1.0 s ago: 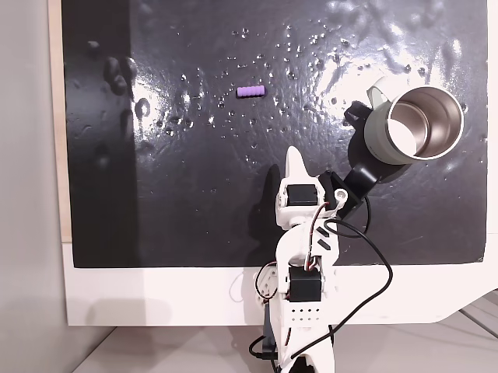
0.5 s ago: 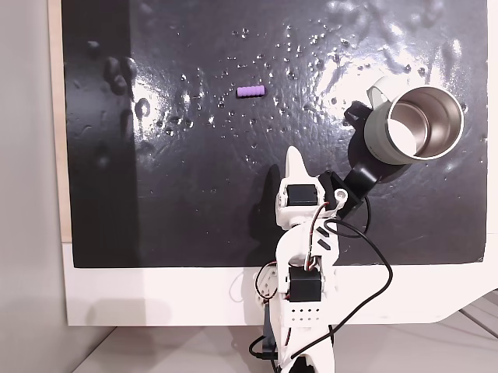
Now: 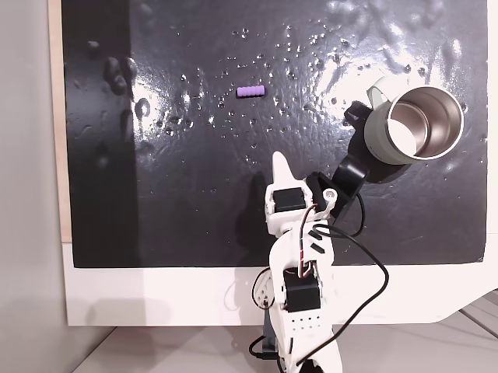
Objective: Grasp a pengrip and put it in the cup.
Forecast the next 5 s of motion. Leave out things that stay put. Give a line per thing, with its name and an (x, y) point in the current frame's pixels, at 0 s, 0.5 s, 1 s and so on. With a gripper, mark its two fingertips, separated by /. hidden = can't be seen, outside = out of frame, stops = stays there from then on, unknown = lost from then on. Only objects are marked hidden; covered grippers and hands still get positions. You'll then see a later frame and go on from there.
purple pen grip: (251, 91) (251, 91) (251, 91) hidden hidden hidden hidden (262, 72) (322, 91) (408, 112) (439, 115)
gripper: (283, 155)/(283, 155) (268, 141)/(268, 141) (252, 113)/(255, 97) (254, 101)/(256, 78) (256, 98)/(258, 77) (256, 97)/(258, 76) (258, 102)/(258, 100) (258, 83)/(258, 82) (324, 94)/(324, 93) (429, 127)/(430, 126) (453, 121)/(454, 120)

